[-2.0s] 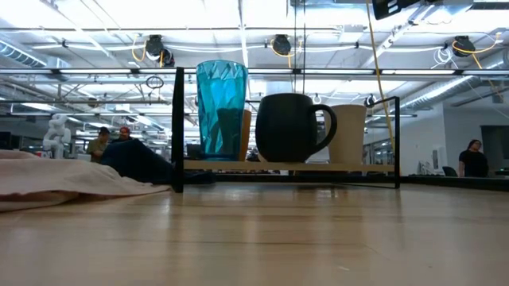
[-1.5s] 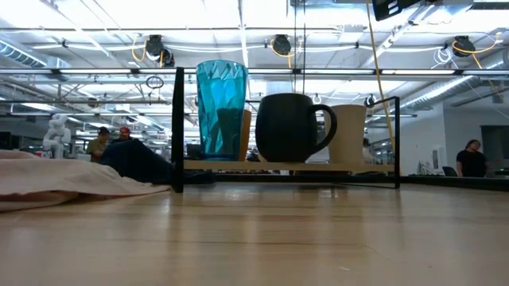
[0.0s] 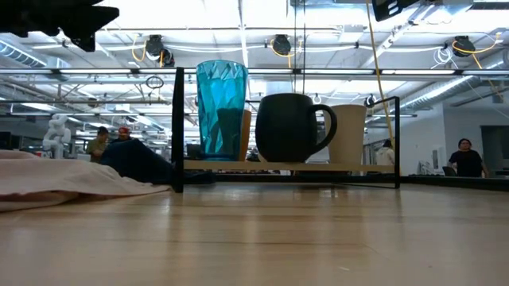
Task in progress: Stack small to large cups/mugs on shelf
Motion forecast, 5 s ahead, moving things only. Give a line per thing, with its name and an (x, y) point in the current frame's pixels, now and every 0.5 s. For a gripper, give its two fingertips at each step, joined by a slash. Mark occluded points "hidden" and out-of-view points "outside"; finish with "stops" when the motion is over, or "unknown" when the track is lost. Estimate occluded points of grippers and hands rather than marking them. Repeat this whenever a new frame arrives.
robot's left gripper: (117, 11)/outside (119, 35)/(106, 21) (117, 40)/(101, 28) (115, 41)/(99, 29) (121, 52)/(106, 41) (122, 69)/(108, 57) (124, 71)/(111, 59) (126, 72)/(116, 60) stops
robot's right gripper: outside outside outside outside outside outside outside outside (490, 3)/(487, 5) (404, 59)/(403, 59) (391, 76)/(390, 76)

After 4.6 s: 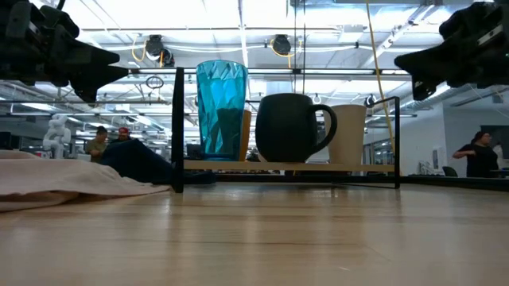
robot's left gripper: (127, 73)/(118, 60) (126, 72)/(116, 60) (126, 72)/(116, 60) (125, 77)/(114, 68) (119, 69)/(119, 68) (122, 69)/(122, 69) stops
robot's right gripper: (398, 68)/(397, 69) (390, 78)/(389, 79) (385, 81)/(384, 82) (395, 69)/(395, 70) (393, 76)/(393, 76) (387, 82)/(387, 82) (395, 74)/(395, 74) (404, 65)/(404, 65) (404, 64)/(404, 64) (401, 69)/(401, 69) (401, 78)/(401, 78)

